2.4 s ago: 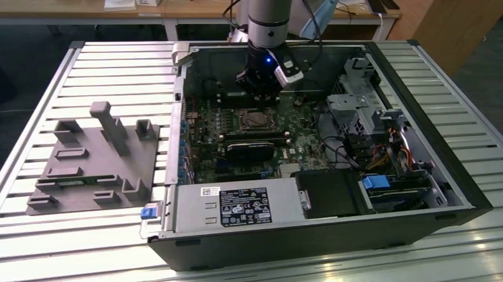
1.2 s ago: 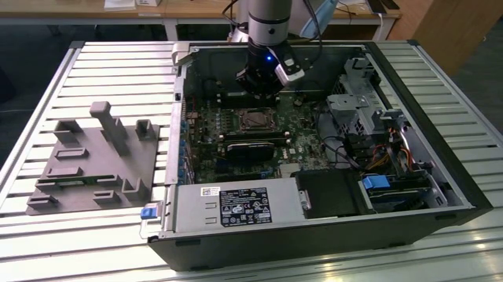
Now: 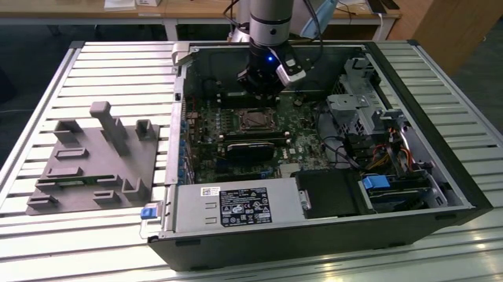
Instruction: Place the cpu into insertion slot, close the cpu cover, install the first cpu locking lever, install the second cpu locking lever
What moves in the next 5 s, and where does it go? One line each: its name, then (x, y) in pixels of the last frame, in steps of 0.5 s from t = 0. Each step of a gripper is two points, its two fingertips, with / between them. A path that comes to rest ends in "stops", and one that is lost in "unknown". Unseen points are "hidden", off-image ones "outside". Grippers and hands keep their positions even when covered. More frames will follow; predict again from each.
gripper: (262, 108)/(262, 108) (263, 109)/(263, 109) (264, 109)/(264, 109) (265, 110)/(264, 110) (265, 111)/(265, 111) (265, 109)/(265, 109) (265, 106)/(265, 106) (266, 107)/(265, 107) (267, 112)/(266, 112) (267, 116)/(267, 116) (268, 117)/(267, 117)

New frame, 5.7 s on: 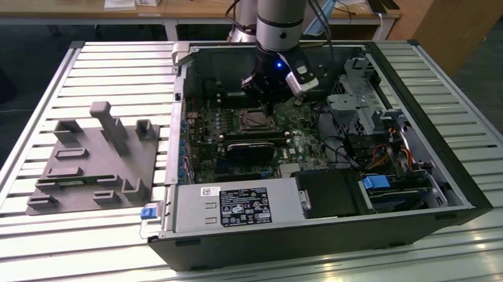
gripper: (268, 118)/(268, 118) (269, 121)/(269, 121) (269, 123)/(269, 123) (269, 122)/(269, 122) (270, 125)/(269, 125) (265, 127)/(265, 127) (260, 128)/(260, 128) (257, 129)/(257, 129) (256, 131)/(256, 131) stops

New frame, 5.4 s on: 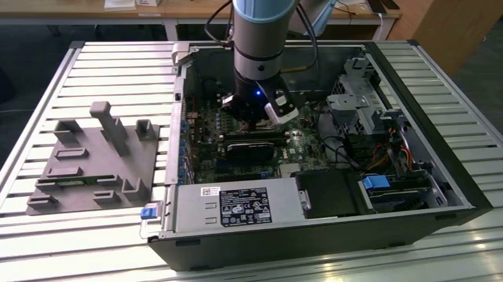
gripper: (252, 132)/(252, 132) (251, 133)/(251, 133) (251, 134)/(251, 134) (250, 134)/(250, 134) (248, 135)/(248, 135) (247, 135)/(247, 135) (246, 136)/(246, 136) stops

